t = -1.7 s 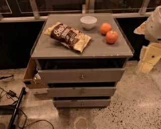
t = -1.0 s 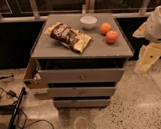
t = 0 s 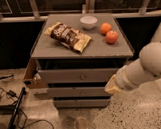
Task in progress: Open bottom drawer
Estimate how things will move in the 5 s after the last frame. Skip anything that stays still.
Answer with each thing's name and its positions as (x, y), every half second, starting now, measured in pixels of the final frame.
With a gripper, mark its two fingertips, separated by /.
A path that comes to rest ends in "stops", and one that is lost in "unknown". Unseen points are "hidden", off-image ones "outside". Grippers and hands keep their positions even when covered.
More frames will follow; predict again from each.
robot gripper: (105, 88)/(106, 91) (104, 93)/(105, 95) (103, 97)/(104, 100) (99, 104)/(100, 106) (95, 110)/(96, 112) (95, 111)/(96, 113) (95, 112)/(96, 114) (96, 112)/(96, 114) (96, 112)/(97, 114) (97, 110)/(97, 112) (96, 109)/(97, 112)

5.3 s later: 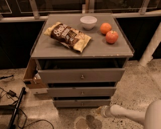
robot gripper: (95, 110)/(96, 112) (97, 106)/(96, 117) (99, 101)/(96, 122) (99, 100)/(95, 120) (98, 99)/(93, 118) (97, 98)/(92, 116) (96, 98)/(91, 115) (95, 98)/(91, 114) (95, 98)/(91, 115) (95, 98)/(91, 116) (96, 99)/(93, 117)

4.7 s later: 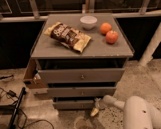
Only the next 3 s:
grey wooden drawer: (82, 103) (82, 104) (82, 104) (82, 105) (82, 107) (82, 108) (82, 110)
robot gripper: (95, 98)/(91, 116) (96, 99)/(93, 117) (98, 101)/(95, 119) (99, 102)/(97, 121) (99, 105)/(100, 124) (100, 109)/(102, 127) (101, 114)/(104, 128)

